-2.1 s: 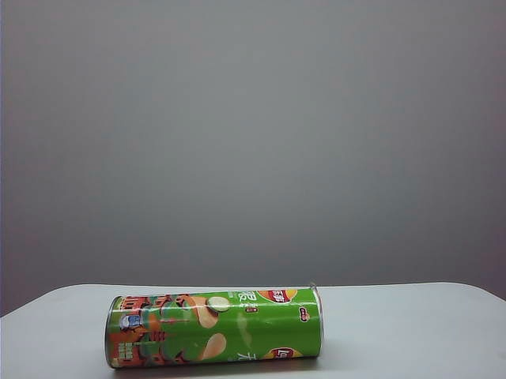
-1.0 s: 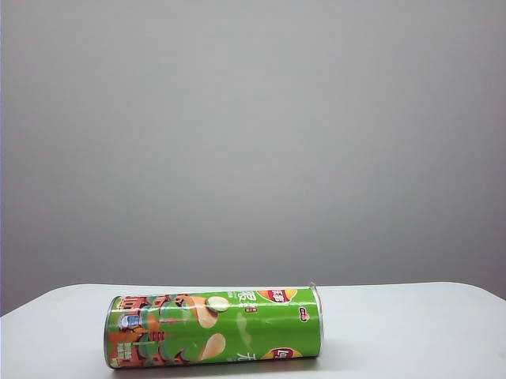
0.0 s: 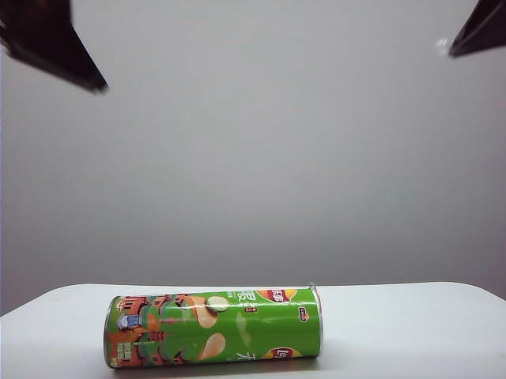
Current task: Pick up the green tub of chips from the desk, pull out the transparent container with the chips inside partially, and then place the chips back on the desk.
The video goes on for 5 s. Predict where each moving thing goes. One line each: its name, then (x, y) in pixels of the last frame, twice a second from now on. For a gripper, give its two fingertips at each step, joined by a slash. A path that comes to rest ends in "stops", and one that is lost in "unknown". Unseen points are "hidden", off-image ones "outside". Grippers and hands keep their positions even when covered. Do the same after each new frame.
green chips tub: (214, 327) (214, 327) (214, 327) (213, 329) (214, 325) (219, 325) (221, 311) (226, 225) (238, 84) (238, 98) (256, 102)
robot's left gripper: (94, 87)/(102, 87) (179, 192)/(183, 207) (169, 266)/(174, 288) (172, 311)/(171, 342) (173, 314)/(168, 352) (169, 334)/(164, 367) (169, 335)/(165, 365) (176, 241)/(174, 265) (198, 124)/(188, 140) (202, 138)/(185, 154) (204, 145)/(189, 161)
robot's right gripper: (454, 52)/(455, 53) (436, 114)/(437, 114) (430, 114)/(431, 115) (430, 115)/(431, 116) (434, 126)/(434, 126) (433, 124)/(434, 125) (433, 125)/(434, 125) (432, 91)/(435, 95) (432, 59)/(438, 76) (391, 28)/(397, 64) (382, 25)/(387, 60)

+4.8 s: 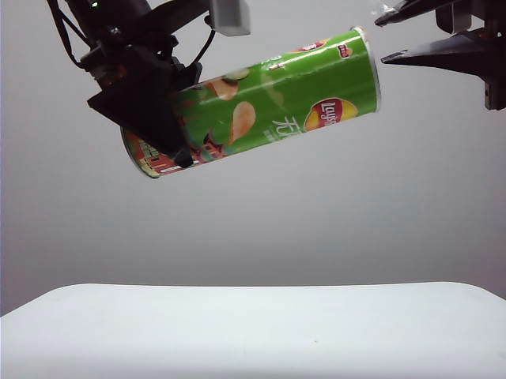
green chips tub: (251, 103) (264, 99) (270, 94) (268, 101) (254, 117) (248, 125) (240, 131) (213, 151) (211, 256) (214, 303) (204, 323)
transparent tray of chips: hidden hidden hidden hidden (297, 123) (301, 124) (300, 131) (266, 151) (246, 271) (256, 309) (248, 322)
robot's left gripper: (205, 144)/(189, 161) (209, 144)/(194, 160) (222, 139)/(209, 155) (219, 142)/(206, 158) (210, 146)/(198, 161) (196, 150)/(183, 164) (189, 154)/(175, 167) (163, 161)/(153, 174) (170, 229)/(164, 245) (163, 309)/(157, 331) (154, 328)/(148, 353)
robot's right gripper: (382, 25)/(387, 59) (382, 26)/(388, 61) (363, 31)/(370, 66) (360, 63)/(361, 65) (382, 87)/(383, 90) (414, 97)/(415, 99) (411, 89)/(431, 125) (423, 85)/(443, 117) (429, 72)/(458, 90) (449, 106)/(481, 123) (449, 121)/(481, 143)

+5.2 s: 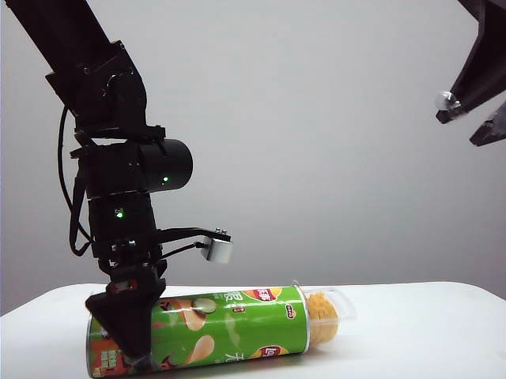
robot's left gripper: (150, 335)/(145, 368) (147, 277)/(156, 300) (94, 134)/(118, 143) outside outside outside/(3, 91) outside outside outside outside outside
robot's right gripper: (445, 116)/(476, 139) (435, 105)/(466, 132) (446, 117)/(477, 141) outside outside outside outside outside outside stops

